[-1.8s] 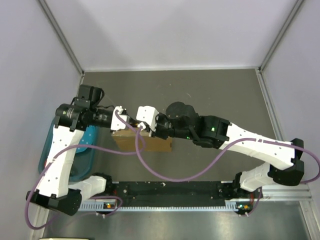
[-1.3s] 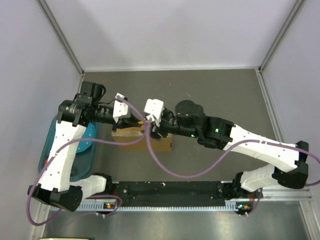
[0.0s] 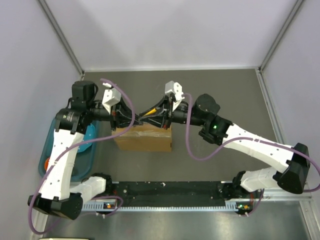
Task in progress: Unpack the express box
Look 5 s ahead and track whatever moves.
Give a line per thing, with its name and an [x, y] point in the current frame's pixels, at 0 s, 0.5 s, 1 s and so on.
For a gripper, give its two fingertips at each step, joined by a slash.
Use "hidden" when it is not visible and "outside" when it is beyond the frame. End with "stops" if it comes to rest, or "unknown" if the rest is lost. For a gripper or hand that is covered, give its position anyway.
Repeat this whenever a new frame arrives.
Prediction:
brown cardboard box: [143, 137] [143, 137] [143, 137] [144, 136] [145, 135] [146, 134] [147, 133] stops
yellow utility knife: [150, 112] [155, 108] [160, 104] [159, 110] [158, 118] [156, 127] [145, 129] [141, 132] [140, 133] [140, 134] [146, 136]
robot's left gripper: [143, 121]/[143, 122] [124, 112]/[130, 128] [116, 119]/[122, 134] [123, 124]/[124, 141] [132, 128]/[130, 142] [132, 125]/[131, 135] [132, 124]/[132, 133] stops
robot's right gripper: [139, 118]/[139, 116] [152, 103]/[153, 101] [156, 101]/[157, 100] [156, 102]/[158, 101] [159, 105]/[160, 103] [150, 127]/[151, 125] [138, 133]/[138, 130] [133, 132]/[133, 130] [132, 131]/[132, 129] [133, 131]/[133, 129] [139, 132]/[140, 130]

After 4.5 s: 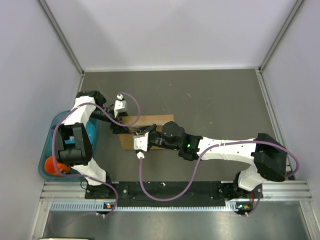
yellow utility knife: [141, 134] [146, 136] [149, 136] [155, 136] [147, 132] [146, 131] [145, 130] [145, 130] [144, 131] stops
robot's right gripper: [133, 131]/[133, 129] [140, 132]/[140, 130] [143, 132]/[143, 130] [152, 133]/[152, 132] [139, 128]/[139, 126] [138, 129]/[139, 127] [138, 130]/[138, 128] [138, 131]/[138, 129] [137, 131]/[137, 129] stops

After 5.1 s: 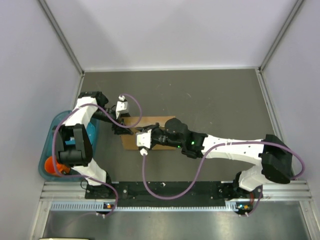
yellow utility knife: [142, 131] [145, 132] [147, 133] [150, 133] [152, 132] [155, 132] [156, 131] [155, 128] stops
robot's right gripper: [136, 131]/[136, 129] [136, 130]/[136, 128] [142, 131]/[142, 129] [144, 131]/[144, 129] [147, 130]/[147, 128] [151, 130]/[151, 128] [154, 130]/[155, 128] [158, 129]/[158, 127] stops

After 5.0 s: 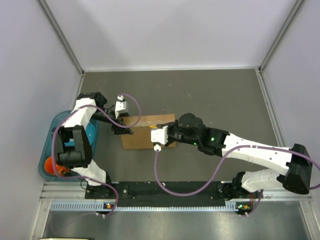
brown cardboard box: [149, 132] [149, 132] [149, 132] [149, 132] [148, 132] [147, 132] [145, 133] [147, 137] [151, 134] [157, 131] [162, 134]
yellow utility knife: [156, 127] [159, 127] [162, 127] [168, 127] [175, 125] [181, 121] hidden [201, 149] stops
robot's left gripper: [133, 123]/[133, 133] [133, 123]/[133, 133] [133, 123]/[133, 133] [133, 123]/[133, 133] [133, 123]/[132, 133] [132, 123]/[132, 133] [129, 123]/[129, 134] [131, 129]/[130, 140] [130, 120]/[130, 132] [138, 119]/[138, 133] [145, 121]/[142, 136]
robot's right gripper: [158, 127]/[158, 125] [161, 127]/[161, 125] [164, 127]/[164, 125] [169, 127]/[170, 125] [183, 127]/[183, 125] [191, 124]/[191, 122] [192, 124]/[194, 122] [178, 133]/[193, 123] [174, 147]/[181, 132] [178, 141]/[187, 124] [179, 141]/[187, 120]

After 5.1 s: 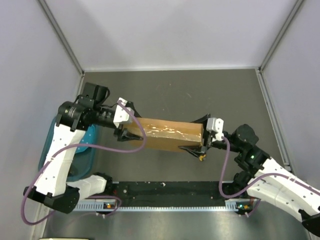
brown cardboard box: [164, 135] [165, 134] [168, 135] [171, 137] [172, 139] [173, 138] [168, 148] [171, 145] stops
robot's left gripper: [146, 123]/[143, 139] [146, 119]/[143, 139] [148, 127]/[144, 152] [151, 109]/[154, 132] [151, 112]/[153, 135] [146, 106]/[151, 128] [141, 98]/[147, 120] [146, 131]/[146, 153] [145, 120]/[147, 142] [144, 118]/[147, 139] [142, 116]/[145, 137]
robot's right gripper: [179, 145]/[183, 124] [181, 143]/[182, 129] [179, 143]/[181, 131] [178, 144]/[180, 133] [177, 146]/[179, 135] [177, 144]/[180, 134] [177, 154]/[178, 143] [175, 148]/[177, 138] stops

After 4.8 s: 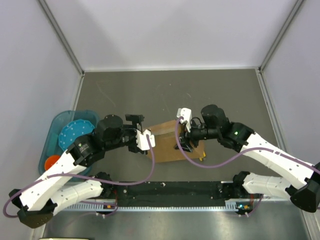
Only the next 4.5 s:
brown cardboard box: [173, 142] [170, 151] [171, 147] [171, 145] [171, 144] [171, 143] [171, 143] [171, 143] [169, 143] [164, 145]
robot's left gripper: [143, 117]/[146, 138] [138, 112]/[143, 132] [143, 126]/[144, 148] [145, 125]/[147, 146] [143, 121]/[146, 141] [142, 119]/[146, 139] [142, 117]/[145, 138] [142, 118]/[147, 138] [139, 116]/[147, 135] [145, 110]/[156, 128]
robot's right gripper: [174, 147]/[177, 137] [177, 155]/[178, 145] [175, 150]/[177, 139] [174, 150]/[177, 139] [173, 149]/[175, 138] [173, 148]/[176, 137] [173, 148]/[175, 137] [173, 147]/[175, 137] stops

